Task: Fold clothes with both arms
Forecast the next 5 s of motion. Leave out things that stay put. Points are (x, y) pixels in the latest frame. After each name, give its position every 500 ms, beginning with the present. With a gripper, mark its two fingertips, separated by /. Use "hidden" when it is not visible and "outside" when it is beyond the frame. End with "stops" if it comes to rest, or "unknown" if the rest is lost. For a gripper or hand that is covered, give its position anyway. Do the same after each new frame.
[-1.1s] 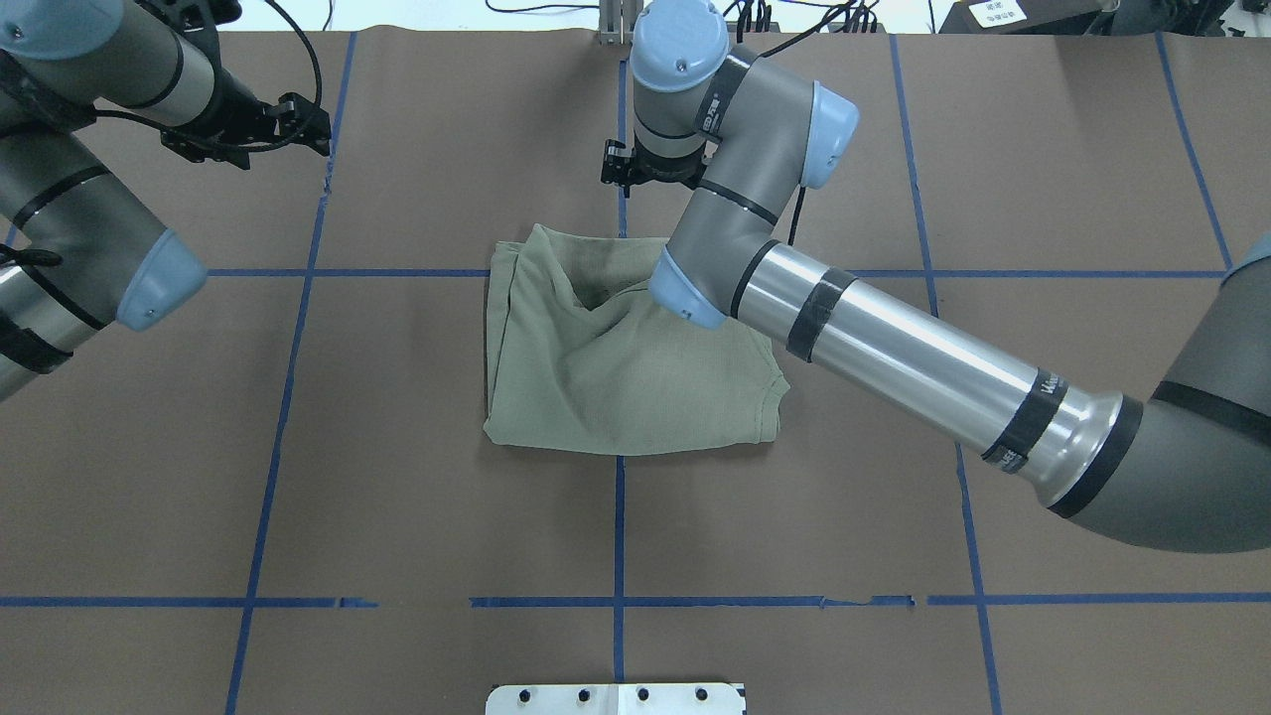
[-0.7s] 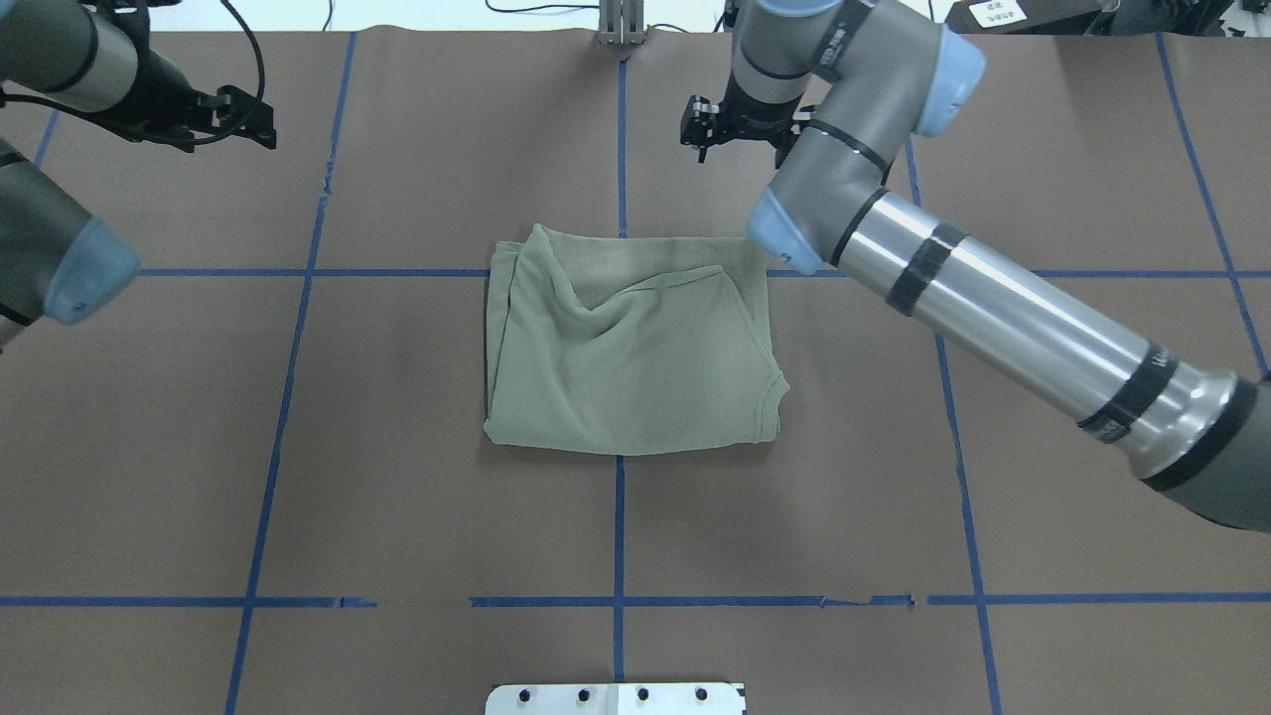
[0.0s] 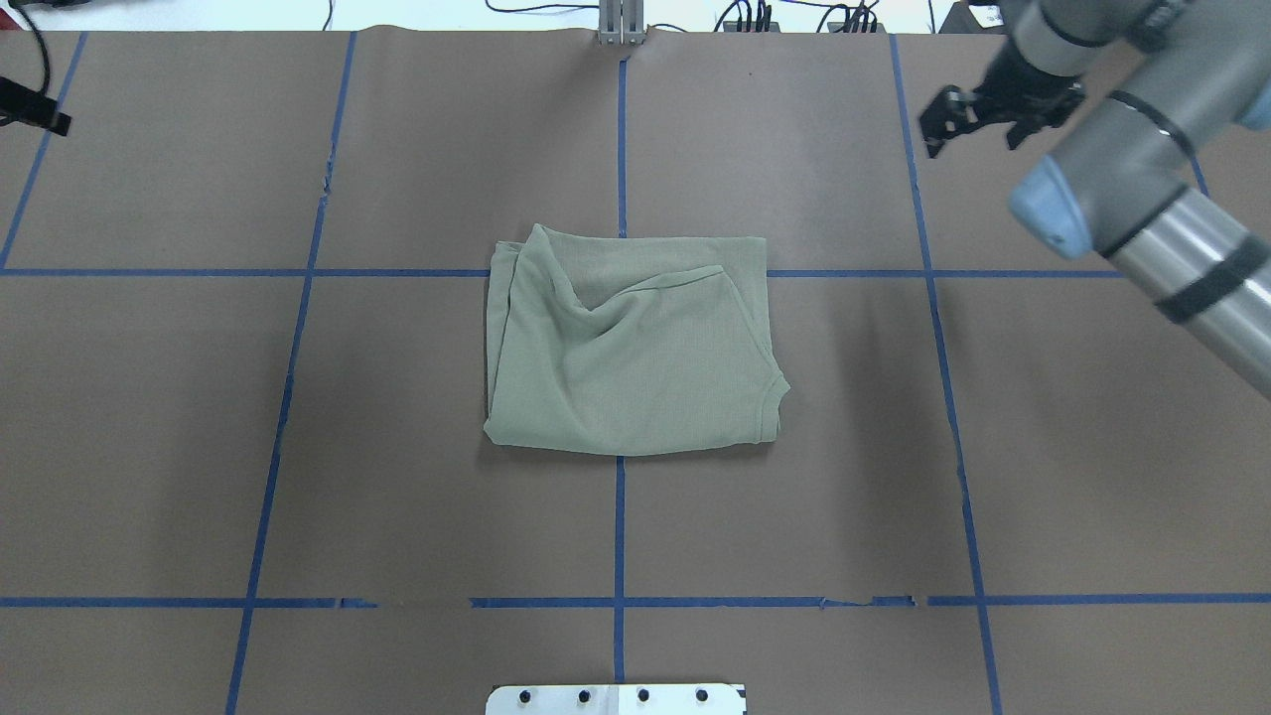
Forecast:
robot's right gripper: (1050, 188)/(1124, 171) outside outside outside outside outside outside outside stops

